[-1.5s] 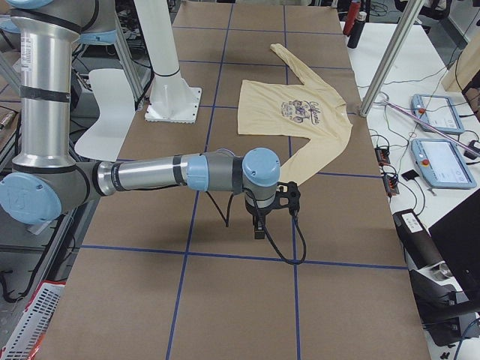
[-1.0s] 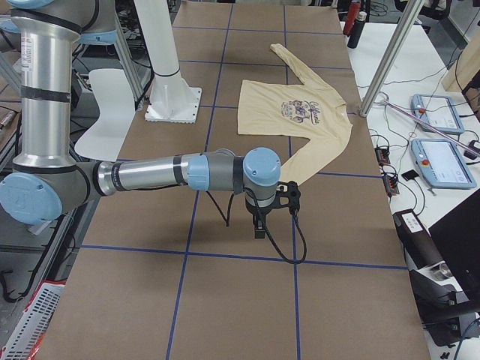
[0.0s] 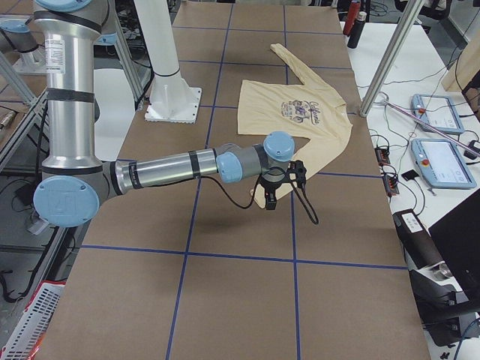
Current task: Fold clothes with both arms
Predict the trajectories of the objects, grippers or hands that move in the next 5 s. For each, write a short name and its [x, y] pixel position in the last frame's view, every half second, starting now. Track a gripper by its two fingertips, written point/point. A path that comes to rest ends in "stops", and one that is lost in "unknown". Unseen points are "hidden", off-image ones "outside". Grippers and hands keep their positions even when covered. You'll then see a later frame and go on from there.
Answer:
robot's right gripper: [265, 184]/[268, 207] [266, 181]/[269, 201] [261, 183]/[264, 201] [262, 185]/[266, 203] [261, 188]/[264, 206] [258, 191]/[261, 209] [259, 191]/[261, 207] [259, 194]/[260, 201] [260, 187]/[260, 187] [277, 159]/[277, 160] [297, 123]/[297, 123]

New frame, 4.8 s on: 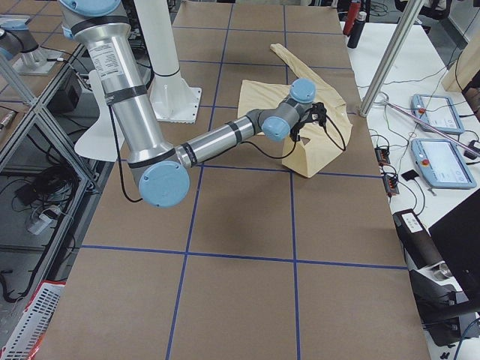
robot's left gripper: outside outside outside outside outside outside outside outside/[288, 0] [288, 16]/[288, 21] [280, 31]/[281, 37] [279, 35]/[281, 42]
robot's right gripper: [292, 135]/[292, 136] [306, 97]/[306, 97] [317, 77]/[318, 77] [317, 79]/[317, 79] [306, 85]/[306, 86] [307, 81]/[307, 82] [313, 65]/[314, 75] [314, 60]/[313, 75] [304, 72]/[303, 85] [290, 90]/[290, 103] [289, 92]/[289, 105]

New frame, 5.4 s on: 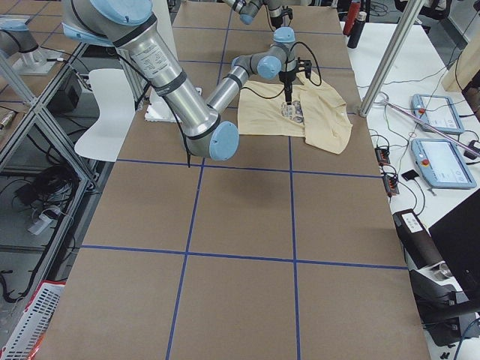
robot's left gripper: [280, 39]/[281, 45] [279, 43]/[280, 49] [279, 45]/[280, 49] [280, 47]/[280, 48] [279, 48]/[279, 48] [291, 45]/[291, 45] [306, 35]/[306, 35] [316, 40]/[317, 40] [317, 71]/[318, 71] [308, 98]/[308, 98] [295, 116]/[296, 116]
robot's right gripper: [289, 92]/[289, 105] [289, 91]/[289, 104] [289, 91]/[289, 104] [289, 91]/[290, 104] [290, 91]/[290, 104] [294, 97]/[295, 110] [294, 116]/[296, 129] [291, 123]/[292, 137] stops

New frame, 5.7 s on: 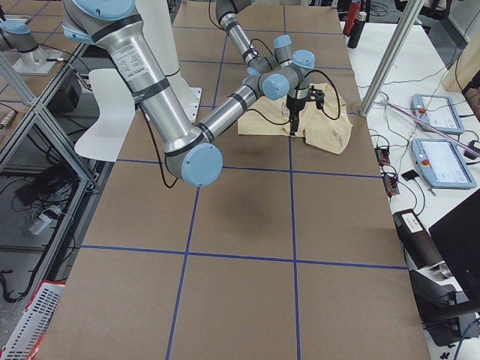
robot's left gripper: [299, 110]/[302, 109] [303, 97]/[307, 96] [293, 72]/[297, 72] [278, 51]/[280, 52] [275, 48]/[276, 49] [275, 48]/[276, 50] [275, 49]/[276, 50] [274, 49]/[276, 50] [274, 50]/[276, 51] [266, 56]/[268, 59] [246, 73]/[248, 78]
robot's right gripper: [291, 120]/[292, 135] [289, 119]/[289, 135] [271, 113]/[270, 129] [251, 122]/[250, 137] [243, 123]/[242, 138] [239, 124]/[238, 135] [238, 124]/[237, 133] [240, 127]/[239, 131] [241, 128]/[241, 129] [243, 125]/[243, 125] [246, 122]/[246, 122]

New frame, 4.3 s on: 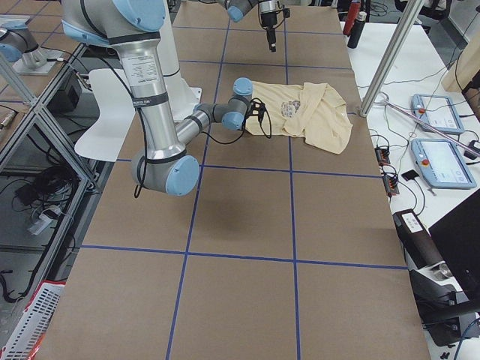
robot's left gripper: [271, 52]/[273, 54] [254, 67]/[256, 71] [240, 78]/[242, 83] [243, 77]/[245, 83] [247, 75]/[249, 82] [246, 77]/[248, 84] [246, 79]/[247, 85] [245, 80]/[246, 85] [245, 83]/[245, 85] [244, 81]/[244, 81] [242, 75]/[242, 75]
robot's right gripper: [242, 127]/[242, 127] [245, 123]/[245, 123] [247, 120]/[247, 121] [247, 120]/[247, 120] [248, 120]/[248, 120] [248, 120]/[248, 120] [249, 120]/[249, 120] [249, 120]/[249, 120] [249, 119]/[249, 120] [250, 119]/[250, 119] [246, 118]/[246, 119]

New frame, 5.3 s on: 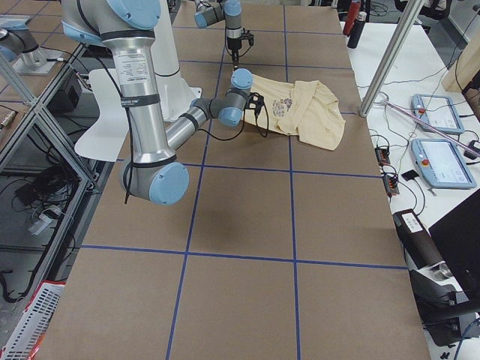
robot's left gripper: [236, 72]/[236, 72] [219, 74]/[219, 74] [226, 66]/[226, 66] [256, 57]/[256, 57] [288, 55]/[288, 55] [303, 62]/[303, 62] [304, 68]/[305, 68] [302, 76]/[302, 76] [301, 79]/[301, 79] [301, 79]/[301, 79] [300, 71]/[303, 77]
robot's right gripper: [237, 117]/[237, 117] [215, 112]/[215, 112] [233, 109]/[233, 110] [274, 103]/[274, 104] [305, 100]/[305, 100] [315, 107]/[315, 108] [309, 117]/[309, 117] [308, 123]/[308, 124] [307, 125]/[307, 126] [308, 126]/[308, 127] [311, 118]/[308, 128]

